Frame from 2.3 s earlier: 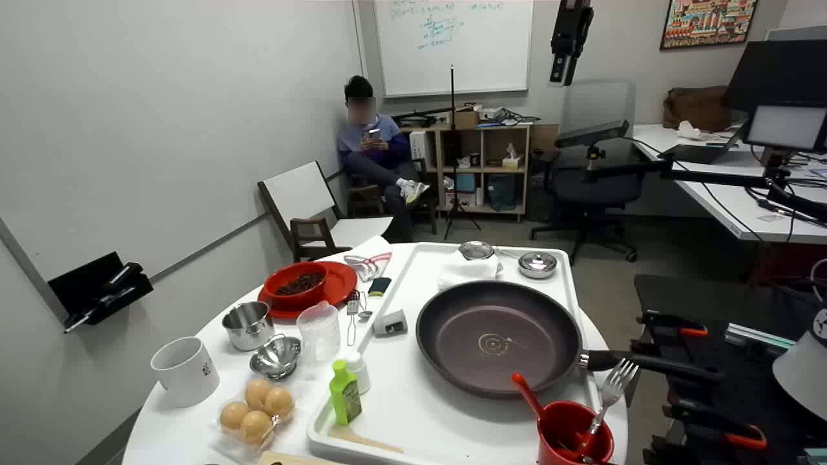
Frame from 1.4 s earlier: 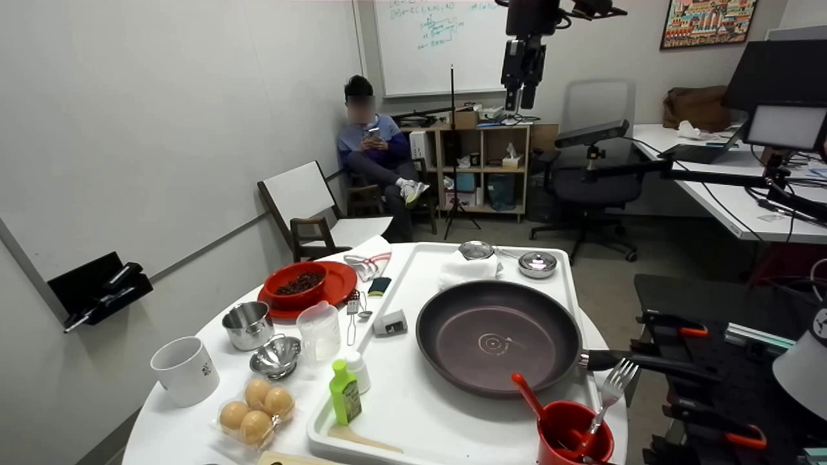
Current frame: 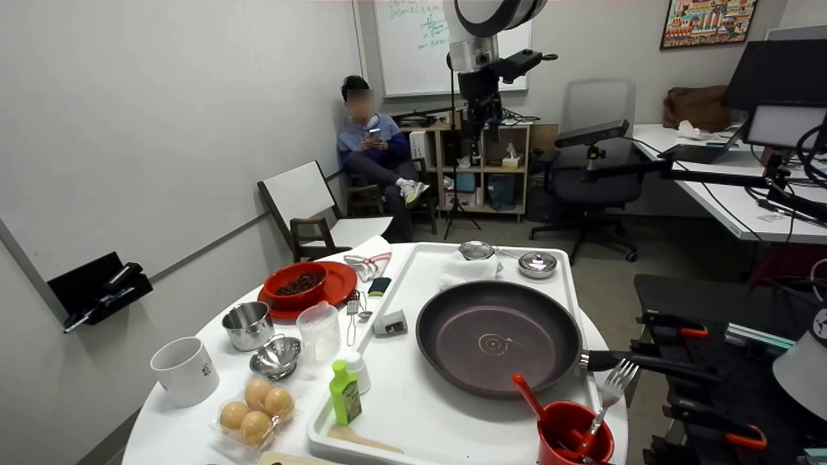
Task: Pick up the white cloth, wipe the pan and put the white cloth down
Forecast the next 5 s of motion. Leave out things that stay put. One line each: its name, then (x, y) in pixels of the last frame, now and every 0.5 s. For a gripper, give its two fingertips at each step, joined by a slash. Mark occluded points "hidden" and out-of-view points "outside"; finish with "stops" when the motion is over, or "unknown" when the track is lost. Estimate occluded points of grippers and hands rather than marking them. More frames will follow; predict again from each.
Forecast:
gripper: (496, 142)/(479, 157) (489, 153)/(475, 169) (474, 179)/(461, 196) (482, 211)/(471, 230) (491, 222)/(485, 244) (488, 219)/(482, 240) (482, 225)/(475, 246) (470, 236)/(464, 258) (472, 249)/(467, 271) (475, 257)/(471, 279) (475, 262)/(472, 278)

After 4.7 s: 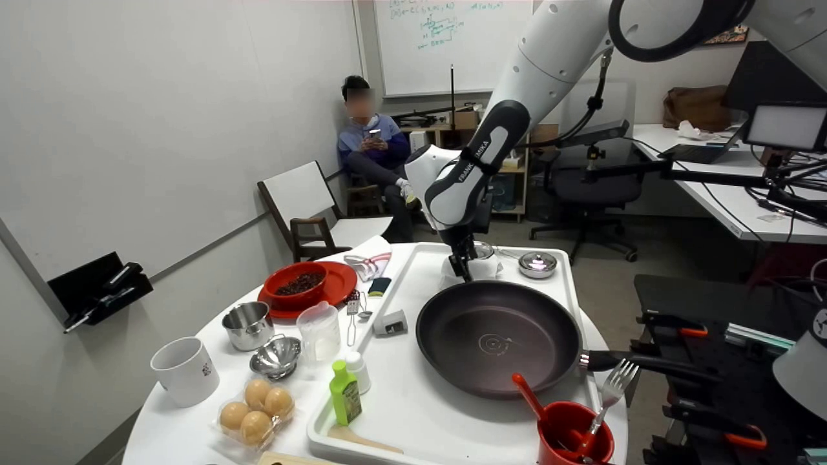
white cloth: (472, 269) (472, 270) (467, 269) (460, 263) (453, 248) (472, 262) (484, 289) (484, 299) (481, 303) (479, 308) (471, 313)
gripper: (475, 257)/(471, 279) (475, 265)/(473, 276) (473, 268)/(473, 272) (461, 257)/(460, 261) (452, 233)/(452, 235) (475, 247)/(476, 249) (489, 279)/(490, 282) (488, 283)/(489, 287) (490, 285)/(491, 289) (484, 294)/(484, 297) (475, 299)/(475, 302)

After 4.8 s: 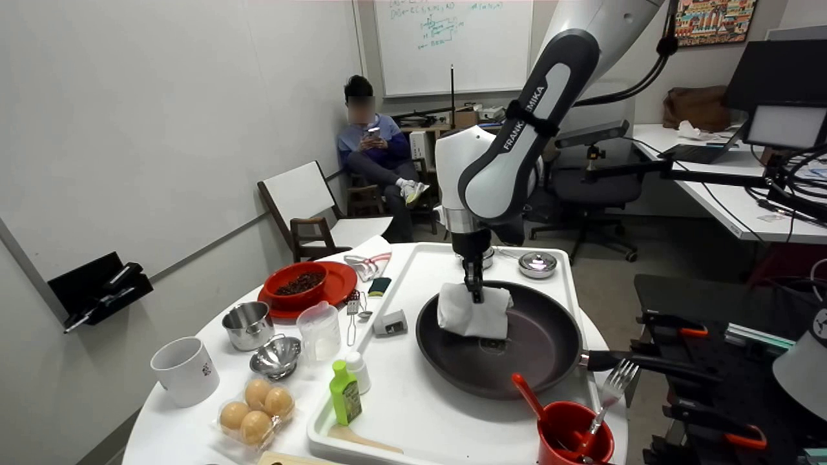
white cloth: (473, 311) (467, 315) (461, 325) (459, 337) (466, 347) (479, 355) (500, 357) (517, 348) (522, 327) (510, 313) (494, 308)
gripper: (478, 297)/(478, 301) (472, 303)/(471, 307) (466, 314)/(465, 318) (460, 325)/(460, 329) (465, 337)/(465, 342) (474, 347)/(477, 352) (494, 349)/(498, 354) (512, 339)/(516, 343) (518, 311)/(521, 315) (511, 297)/(513, 301) (494, 294)/(495, 299)

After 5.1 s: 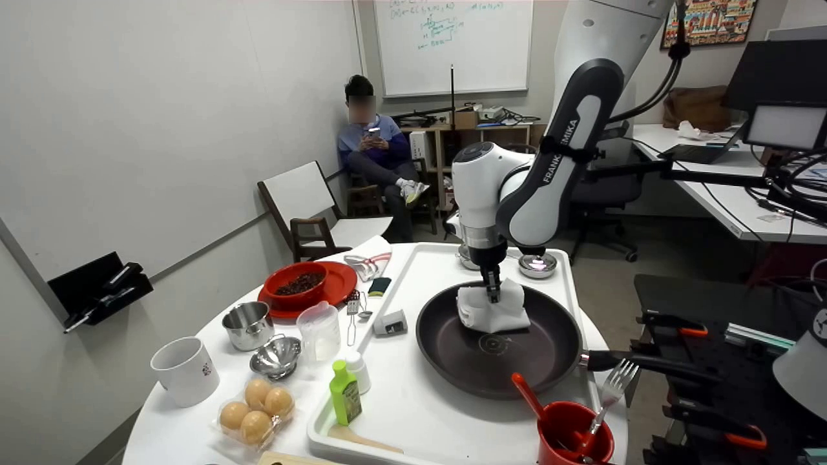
white cloth: (492, 307) (491, 313) (488, 324) (492, 338) (496, 353) (500, 351) (496, 336) (484, 319) (475, 319) (466, 325) (457, 336)
gripper: (493, 296)/(493, 300) (490, 306)/(491, 310) (485, 316)/(486, 320) (484, 332)/(486, 337) (492, 343)/(494, 349) (496, 344)/(500, 349) (492, 324)/(494, 329) (483, 309)/(483, 313) (476, 307)/(475, 311) (465, 318)/(464, 323) (456, 329)/(456, 334)

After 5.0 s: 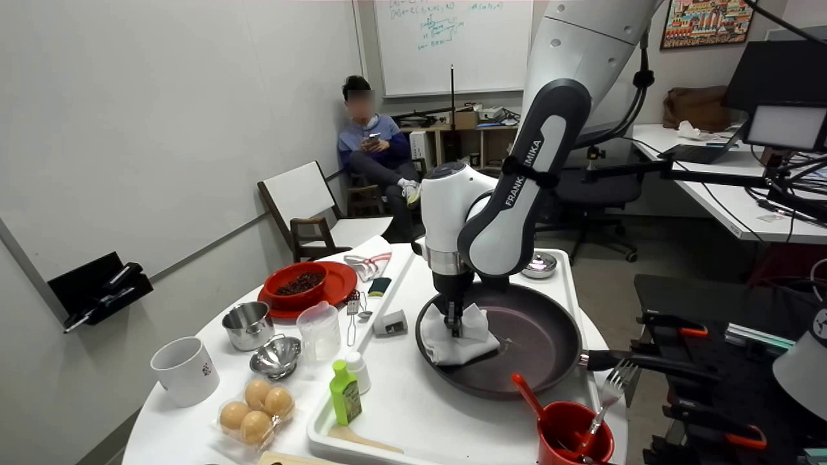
white cloth: (457, 336) (457, 344) (469, 357) (494, 357) (512, 340) (505, 329) (498, 318) (500, 312) (505, 316) (513, 326) (523, 337)
gripper: (456, 329)/(456, 334) (454, 340)/(454, 345) (465, 352)/(466, 358) (490, 351)/(492, 356) (508, 328)/(511, 333) (506, 309)/(508, 313) (494, 306)/(496, 311) (497, 303)/(499, 307) (500, 306)/(502, 311) (508, 318)/(510, 323) (517, 328)/(521, 333)

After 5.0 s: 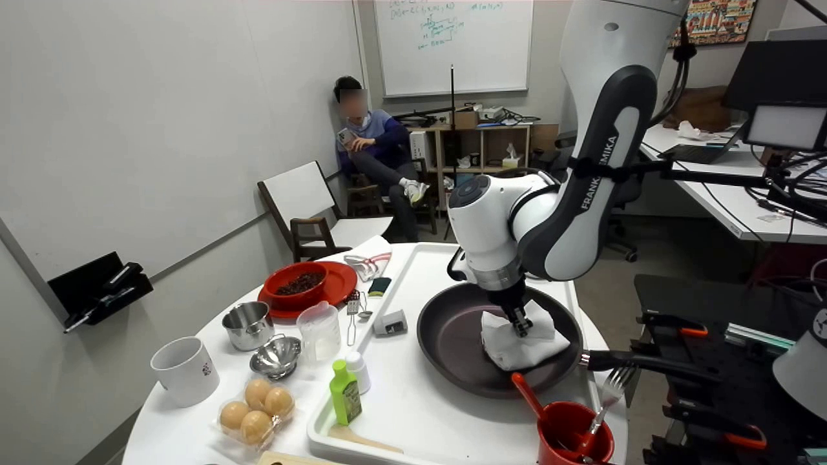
white cloth: (523, 337) (521, 351) (500, 355) (470, 354) (452, 343) (454, 330) (469, 317) (488, 311) (502, 320) (508, 335) (515, 346)
gripper: (517, 328)/(521, 333) (516, 345)/(519, 350) (506, 354)/(510, 360) (464, 350)/(466, 355) (448, 336)/(449, 342) (449, 324)/(450, 329) (463, 308)/(464, 313) (485, 304)/(487, 309) (496, 313)/(499, 318) (502, 328)/(505, 332) (508, 338)/(513, 343)

